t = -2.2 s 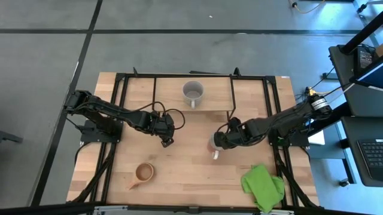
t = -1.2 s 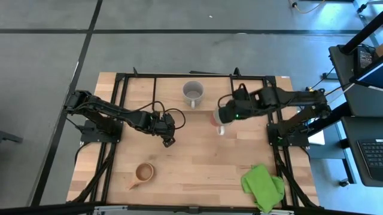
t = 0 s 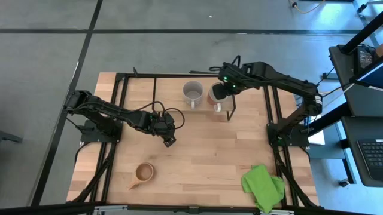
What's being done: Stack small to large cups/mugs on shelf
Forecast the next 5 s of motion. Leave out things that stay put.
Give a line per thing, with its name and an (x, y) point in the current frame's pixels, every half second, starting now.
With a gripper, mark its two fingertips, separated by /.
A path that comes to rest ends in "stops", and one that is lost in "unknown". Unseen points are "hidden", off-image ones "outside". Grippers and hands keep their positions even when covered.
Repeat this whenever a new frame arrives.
robot's left gripper: (169, 130)/(169, 130) (169, 130)/(169, 130) (169, 130)/(169, 130) (169, 130)/(169, 130) (178, 135)/(178, 135) (181, 137)/(181, 137) (177, 139)/(177, 139) (175, 143)/(175, 143) stops
robot's right gripper: (226, 91)/(227, 90) (226, 90)/(228, 90) (226, 89)/(228, 88) (226, 88)/(229, 87) (228, 82)/(231, 81) (227, 100)/(229, 98) (225, 124)/(227, 122) (216, 137)/(218, 136) stops

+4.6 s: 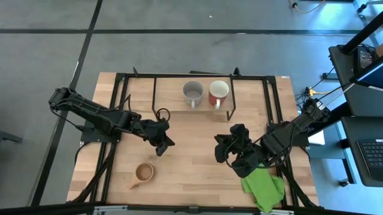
robot's left gripper: (174, 144)/(174, 144) (174, 144)/(174, 144) (174, 144)/(174, 144) (174, 144)/(174, 144) (175, 142)/(175, 142) (176, 138)/(176, 138) (179, 142)/(179, 142) (175, 157)/(175, 157) (164, 157)/(164, 157) (156, 149)/(156, 149) (152, 143)/(152, 143)
robot's right gripper: (215, 138)/(217, 136) (215, 138)/(217, 136) (215, 137)/(217, 135) (213, 139)/(215, 138) (212, 143)/(214, 142) (211, 144)/(213, 143) (202, 145)/(204, 142) (199, 147)/(200, 144) (195, 152)/(196, 148) (198, 151)/(199, 148) (195, 166)/(194, 162)

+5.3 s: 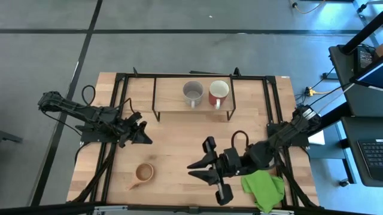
robot's left gripper: (152, 143)/(152, 143) (149, 149)/(149, 149) (145, 149)/(145, 149) (145, 146)/(145, 146) (151, 137)/(151, 137) (151, 135)/(151, 135) stops
robot's right gripper: (191, 172)/(189, 167) (181, 162)/(182, 159) (188, 179)/(186, 174) (212, 169)/(210, 166) (217, 144)/(215, 141) (220, 116)/(218, 113) (230, 106)/(229, 103) (246, 106)/(245, 103) (256, 109)/(254, 106) (256, 112)/(255, 109) (264, 104)/(263, 101)

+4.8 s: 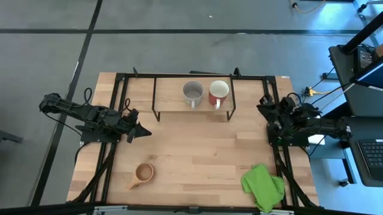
robot's left gripper: (151, 134)/(151, 134) (152, 133)/(152, 133) (152, 133)/(152, 133) (152, 132)/(152, 132) (147, 139)/(147, 139) (137, 145)/(137, 145) (133, 162)/(134, 164) (136, 164)/(137, 167) (143, 166)/(144, 169) stops
robot's right gripper: (258, 109)/(257, 107) (264, 107)/(263, 104) (249, 116)/(248, 114) (243, 133)/(242, 131) stops

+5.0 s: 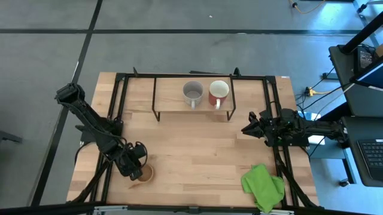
wooden cup with handle: (143, 174) (142, 174) (140, 171) (146, 151) (157, 126) (166, 99) (170, 91) (168, 89) (168, 92) stops
robot's left gripper: (141, 164)/(142, 167) (140, 164)/(141, 166) (139, 162)/(139, 163) (140, 146)/(140, 146) (150, 120)/(150, 120) (156, 93)/(156, 93) (161, 86)/(161, 86) (159, 83)/(160, 83) (159, 87)/(159, 87) (159, 87)/(161, 87) (161, 89)/(163, 90)

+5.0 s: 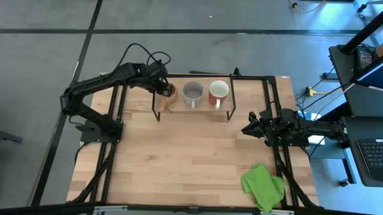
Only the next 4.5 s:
robot's left gripper: (161, 89)/(163, 90) (158, 95)/(158, 95) (156, 102)/(156, 102) (159, 106)/(159, 106) (162, 107)/(162, 107) (163, 106)/(163, 106) (163, 106)/(163, 106) (162, 106)/(162, 106) (154, 101)/(155, 102) (158, 112)/(158, 112)

